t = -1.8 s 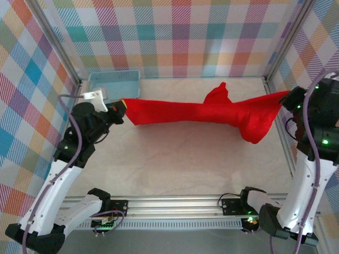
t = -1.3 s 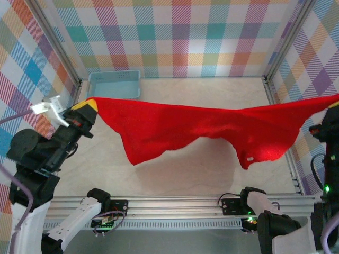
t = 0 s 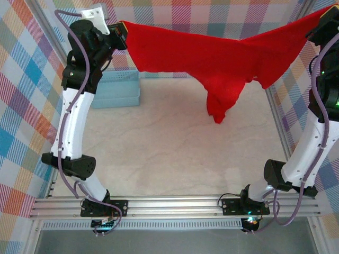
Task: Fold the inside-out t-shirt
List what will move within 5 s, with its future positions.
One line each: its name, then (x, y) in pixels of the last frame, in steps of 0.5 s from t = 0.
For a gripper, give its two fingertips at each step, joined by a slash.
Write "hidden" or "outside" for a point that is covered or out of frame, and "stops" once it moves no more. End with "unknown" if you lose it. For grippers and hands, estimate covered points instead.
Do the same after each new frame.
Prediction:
red t-shirt: (221, 59) (217, 91) (214, 123) (207, 130) (204, 86) (212, 39) (207, 75) (201, 111) (198, 126) (198, 123) (197, 121)
robot's left gripper: (122, 24)/(122, 24) (136, 87)/(136, 87) (118, 102)/(118, 102) (124, 74)/(124, 74) (130, 24)/(130, 24) (116, 11)/(116, 11) (153, 115)/(153, 115) (137, 145)/(137, 145) (130, 156)/(130, 156) (135, 142)/(135, 142) (133, 134)/(133, 134)
robot's right gripper: (336, 8)/(337, 8) (278, 86)/(278, 87) (318, 97)/(318, 97) (316, 62)/(316, 62) (301, 12)/(301, 13) outside (258, 116)/(259, 116) (255, 156)/(255, 157) (267, 161)/(267, 161) (261, 134)/(261, 135) (253, 110)/(254, 111)

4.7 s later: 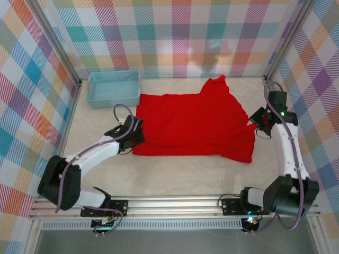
red t-shirt: (198, 122) (197, 121) (197, 119) (197, 119) (197, 118) (196, 119) (198, 122) (202, 136) (204, 143) stops
robot's left gripper: (136, 137)/(137, 137) (134, 133)/(134, 133) (130, 133)/(136, 131) (145, 137)/(155, 134) (143, 139)/(153, 136) (143, 140)/(156, 137) (151, 136)/(163, 133) (157, 158)/(171, 155) (153, 131)/(169, 126) (143, 127)/(155, 125) (139, 125)/(152, 123)
robot's right gripper: (258, 122)/(258, 122) (250, 106)/(250, 106) (238, 98)/(247, 104) (231, 133)/(241, 140) (236, 140)/(247, 152) (241, 130)/(254, 141) (213, 126)/(226, 133) (235, 140)/(247, 155) (229, 108)/(243, 118) (224, 98)/(236, 104) (224, 94)/(234, 97)

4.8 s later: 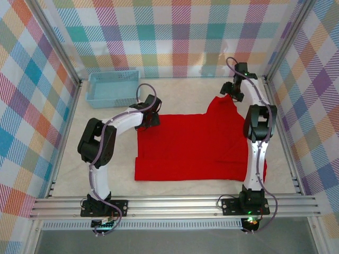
red t-shirt: (204, 143) (204, 143) (204, 143) (204, 144) (204, 144) (204, 144) (204, 146) (203, 151) (203, 155) stops
robot's left gripper: (140, 124)/(154, 121) (136, 123)/(148, 120) (135, 119)/(147, 116) (136, 114)/(148, 111) (138, 114)/(148, 113) (141, 114)/(145, 113) (140, 112)/(140, 112) (138, 120)/(138, 120) (139, 133)/(139, 132) (142, 144)/(142, 144) (138, 148)/(139, 148)
robot's right gripper: (224, 94)/(235, 98) (224, 96)/(231, 99) (225, 99)/(227, 100) (231, 100)/(231, 100) (233, 105)/(234, 105) (237, 102)/(237, 102) (239, 100)/(240, 100) (245, 122)/(245, 122) (249, 138)/(250, 138) (251, 152)/(251, 153) (249, 160)/(250, 162)

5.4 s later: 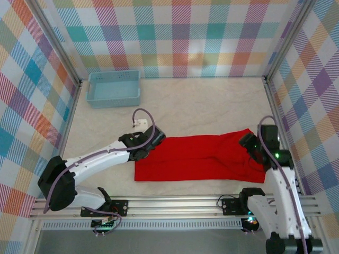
red t-shirt: (202, 157) (203, 153) (203, 149) (201, 147) (196, 145) (184, 143) (181, 144) (180, 144) (182, 144) (188, 146) (197, 145)
robot's left gripper: (138, 138)/(146, 138) (149, 146)/(158, 145) (146, 143)/(155, 141) (142, 140)/(154, 138) (146, 149)/(158, 147) (130, 148)/(142, 143) (129, 151)/(142, 147) (129, 152)/(142, 147) (129, 152)/(142, 147) (131, 153)/(145, 148) (132, 151)/(146, 147)
robot's right gripper: (244, 141)/(254, 150) (230, 144)/(239, 154) (233, 132)/(240, 143) (228, 127)/(241, 137) (225, 137)/(237, 147) (220, 134)/(235, 142) (220, 133)/(237, 138) (216, 133)/(233, 135) (216, 133)/(223, 134) (228, 135)/(228, 135) (243, 126)/(244, 126)

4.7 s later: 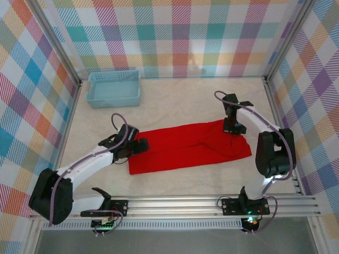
red t-shirt: (190, 147) (202, 144) (213, 142) (205, 148) (200, 151) (197, 151) (194, 151) stops
robot's left gripper: (129, 150)/(145, 145) (134, 153)/(148, 150) (161, 154)/(171, 154) (165, 157)/(173, 157) (165, 157)/(172, 156) (166, 157)/(171, 156) (159, 157)/(166, 156) (159, 146)/(169, 144) (179, 127)/(188, 126) (185, 127)/(186, 127) (172, 126)/(172, 126)
robot's right gripper: (234, 132)/(235, 132) (244, 126)/(245, 126) (247, 113)/(247, 113) (220, 120)/(220, 119) (198, 134)/(199, 134) (190, 139)/(191, 139) (191, 139)/(202, 137) (204, 140)/(217, 140) (203, 142)/(211, 143) (205, 146)/(206, 146) (197, 153)/(198, 153)

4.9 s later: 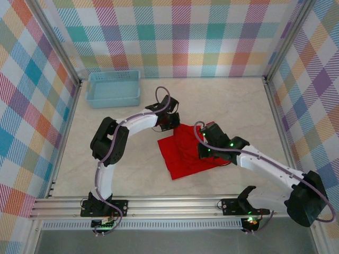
red t-shirt: (194, 150) (188, 149) (186, 149) (186, 149) (186, 149) (186, 149) (186, 149) (186, 149) (186, 149) (181, 149) (174, 150)
robot's left gripper: (176, 125)/(176, 125) (163, 126)/(163, 125) (155, 122)/(163, 119) (167, 131)/(173, 130) (167, 130)/(167, 130) (162, 127)/(167, 126) (165, 128)/(165, 127) (160, 127)/(165, 127) (163, 129)/(163, 129) (156, 116)/(157, 116) (146, 131)/(146, 131)
robot's right gripper: (200, 149)/(200, 149) (191, 168)/(192, 167) (192, 163)/(200, 159) (185, 158)/(197, 158) (186, 157)/(187, 157) (186, 156)/(187, 156) (186, 154)/(187, 154) (188, 155)/(189, 155) (188, 155)/(189, 155) (182, 156)/(182, 155) (174, 163)/(174, 163)

